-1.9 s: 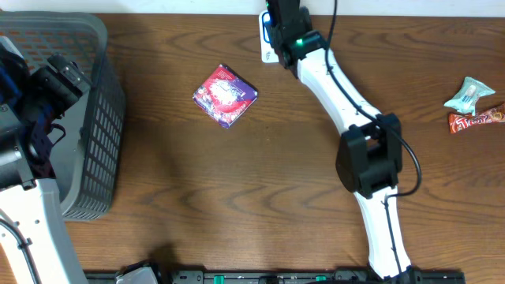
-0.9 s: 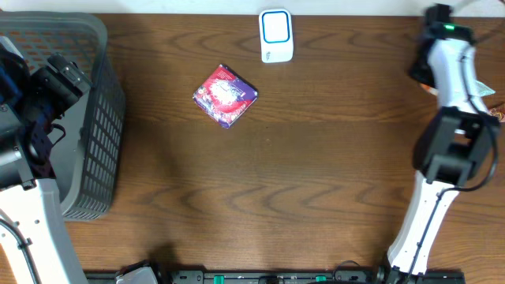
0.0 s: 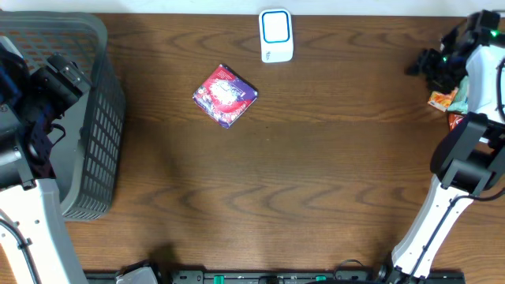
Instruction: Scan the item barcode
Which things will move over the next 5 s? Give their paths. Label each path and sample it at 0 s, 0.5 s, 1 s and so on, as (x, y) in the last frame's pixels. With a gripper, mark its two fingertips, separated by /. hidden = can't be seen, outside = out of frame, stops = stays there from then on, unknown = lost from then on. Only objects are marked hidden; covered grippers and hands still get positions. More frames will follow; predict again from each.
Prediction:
purple and red package: (225, 96) (225, 96) (224, 99) (224, 103) (223, 107) (223, 107) (224, 107) (226, 103) (232, 92) (237, 82) (241, 89)
robot's right gripper: (408, 70)/(428, 83) (345, 41)/(374, 49) (237, 73)/(264, 64) (224, 117)/(250, 108) (212, 87)/(241, 72) (221, 90)/(251, 82) (220, 106)/(249, 99) (227, 112)/(228, 112) (241, 85)/(241, 85) (244, 88)/(244, 89) (248, 100)/(249, 101)

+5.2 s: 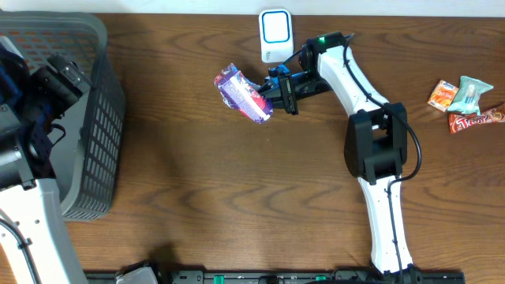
purple and red package: (243, 94) (241, 89) (242, 55) (263, 20) (281, 12) (363, 15) (418, 45) (455, 76) stops
robot's right gripper: (249, 101)/(249, 102) (246, 97)/(246, 97) (241, 57)/(242, 57) (274, 20)/(275, 21) (290, 13)/(291, 13) (368, 11)/(369, 12) (457, 58)/(476, 80) (467, 55)/(495, 88) (410, 61)/(452, 89) (332, 117)/(378, 116) (327, 138)/(371, 134)

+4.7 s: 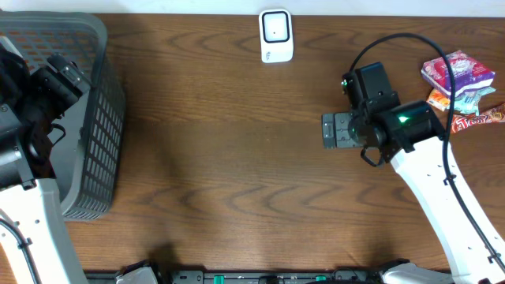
robot's right gripper: (328, 132)/(372, 128) (327, 141)/(371, 136) (314, 146)/(353, 135) (322, 168)/(359, 156) (332, 176)/(369, 165) (340, 170)/(381, 159) (353, 165)/(395, 158) (360, 162)/(403, 159) (357, 163)/(400, 159) (356, 163)/(400, 159) (353, 166)/(394, 162)

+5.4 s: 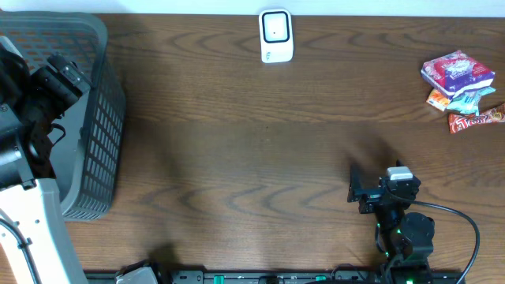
robot's left gripper: (33, 95)/(72, 64) (40, 100)/(80, 72) (92, 106)/(139, 102) (101, 138)/(153, 142) (117, 152)/(164, 155) (120, 153)/(165, 155) (126, 161)/(167, 159) (131, 160)/(172, 160) stops

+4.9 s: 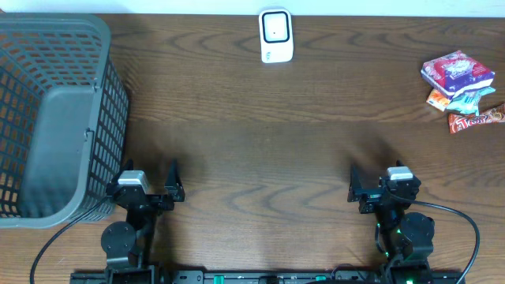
robot's right gripper: (353, 166)/(394, 162) (360, 162)/(403, 159) (369, 161)/(413, 160) stops

